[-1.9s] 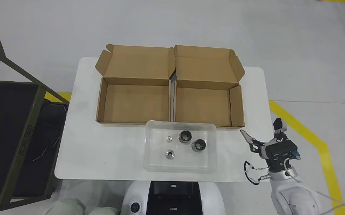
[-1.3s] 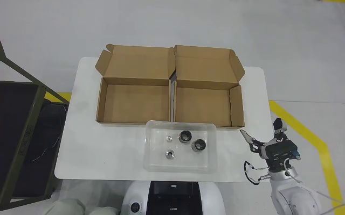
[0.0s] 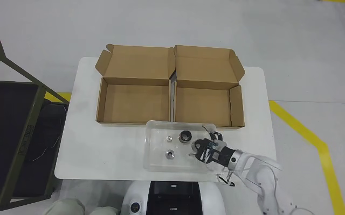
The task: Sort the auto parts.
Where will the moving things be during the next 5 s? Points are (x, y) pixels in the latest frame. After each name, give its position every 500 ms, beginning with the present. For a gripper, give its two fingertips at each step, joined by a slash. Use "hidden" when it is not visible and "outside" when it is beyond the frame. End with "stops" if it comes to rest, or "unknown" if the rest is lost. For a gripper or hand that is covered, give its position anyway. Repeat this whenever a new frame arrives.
ribbed metal sleeve: (199, 146) (199, 146) (199, 146) (199, 146) (199, 146) (199, 146) (198, 146) (196, 148) (191, 145) (184, 134) (181, 120)
robot's right gripper: (189, 157)/(205, 124) (189, 155)/(205, 123) (194, 162)/(203, 128) (196, 157)/(204, 125) (197, 160)/(203, 128) (196, 158)/(200, 133) (196, 152)/(198, 140) (195, 156)/(197, 142) (189, 153)/(191, 139) (181, 142)/(185, 126) (178, 128)/(184, 109)

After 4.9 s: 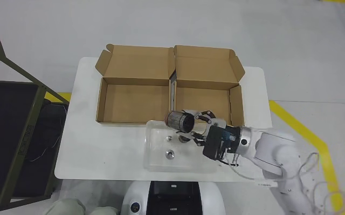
ribbed metal sleeve: (180, 121) (183, 115) (186, 109) (189, 102) (191, 93) (192, 95) (190, 98) (188, 101) stops
robot's right gripper: (177, 131)/(182, 112) (186, 115)/(196, 95) (190, 111)/(202, 91) (183, 110)/(193, 94) (186, 97)/(195, 85) (187, 98)/(195, 87) (185, 103)/(192, 94) (183, 105)/(190, 96) (180, 109)/(193, 93) (175, 115)/(191, 91) (171, 138)/(184, 105)

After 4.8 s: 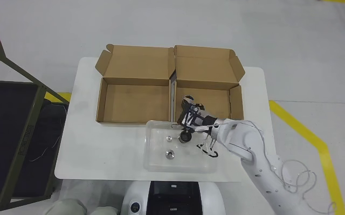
dark metal sleeve: (185, 137) (185, 137) (185, 137) (185, 137) (185, 137) (185, 137) (183, 137) (179, 137) (178, 132) (188, 117) (196, 114)
robot's right gripper: (172, 128)/(187, 98) (171, 149)/(180, 118) (176, 153)/(184, 124) (179, 151)/(187, 125) (182, 149)/(190, 124) (180, 146)/(186, 127) (179, 143)/(183, 131) (176, 144)/(180, 131) (171, 140)/(176, 125) (184, 125)/(192, 107) (195, 122)/(207, 102)

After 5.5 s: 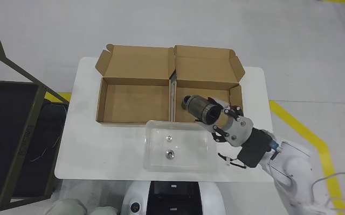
dark metal sleeve: (204, 110) (204, 103) (206, 99) (209, 98) (208, 100) (203, 103) (201, 105) stops
robot's right gripper: (196, 119)/(207, 100) (195, 110)/(206, 95) (201, 101)/(210, 90) (203, 100)/(212, 91) (202, 102)/(210, 95) (197, 105)/(205, 98) (196, 108)/(203, 100) (192, 111)/(207, 96) (186, 118)/(200, 97) (174, 141)/(185, 114) (172, 155)/(177, 128)

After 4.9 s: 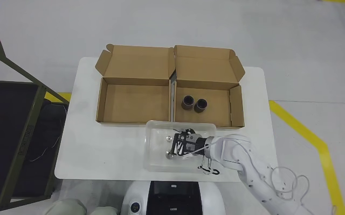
silver metal bushing: (170, 155) (170, 155) (170, 155) hidden hidden hidden (165, 150) (163, 142) (166, 135) (171, 133) (174, 133)
robot's right gripper: (171, 154)/(177, 127) (175, 162)/(178, 136) (172, 165)/(174, 140) (170, 162)/(171, 144) (168, 158)/(168, 150) (167, 159)/(167, 151) (164, 155)/(164, 147) (158, 146)/(159, 137) (160, 139)/(163, 128) (167, 139)/(172, 126) (169, 140)/(173, 127)

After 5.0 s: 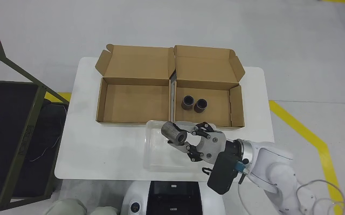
silver metal bushing: (174, 133) (174, 133) (168, 126) (156, 113) (149, 108) (148, 105) (150, 105) (150, 107) stops
robot's right gripper: (169, 140)/(173, 127) (169, 140)/(173, 127) (163, 132)/(167, 121) (153, 117)/(155, 108) (145, 112)/(147, 105) (144, 105)/(147, 99) (147, 108)/(150, 103) (147, 111)/(150, 106) (146, 113)/(151, 105) (138, 112)/(144, 99) (135, 116)/(140, 101)

